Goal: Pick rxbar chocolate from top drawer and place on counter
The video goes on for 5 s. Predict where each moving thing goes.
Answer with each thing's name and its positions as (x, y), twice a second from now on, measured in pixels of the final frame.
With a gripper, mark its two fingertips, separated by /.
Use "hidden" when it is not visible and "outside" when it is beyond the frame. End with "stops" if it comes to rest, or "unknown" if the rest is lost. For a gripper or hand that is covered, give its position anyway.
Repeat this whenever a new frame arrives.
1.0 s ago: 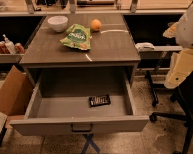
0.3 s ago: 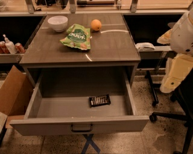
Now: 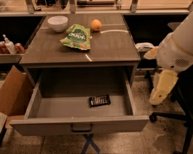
white robot gripper with yellow fingers: (144, 57)/(152, 103) (130, 74)/(138, 115) (127, 74)/(134, 114) (119, 76)/(126, 113) (114, 77)/(119, 111) (109, 77)/(113, 109) (105, 80)/(110, 110) (102, 82)/(106, 111) (100, 84)/(104, 113) (98, 91)/(101, 110) (98, 92)/(100, 106)

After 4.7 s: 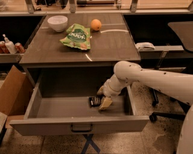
black chocolate rxbar: (100, 101) (101, 98) (109, 93) (118, 87) (123, 84) (121, 77) (112, 60) (103, 46) (100, 39) (98, 35) (97, 38)
white robot gripper with yellow fingers: (98, 94)/(100, 109) (99, 92)/(100, 104) (106, 87)/(107, 98) (114, 81)/(116, 93) (120, 78)/(121, 90) (117, 71)/(119, 83) (109, 53)/(110, 66) (100, 38)/(101, 51) (98, 33)/(97, 45) (97, 29)/(95, 40) (102, 23)/(95, 45)

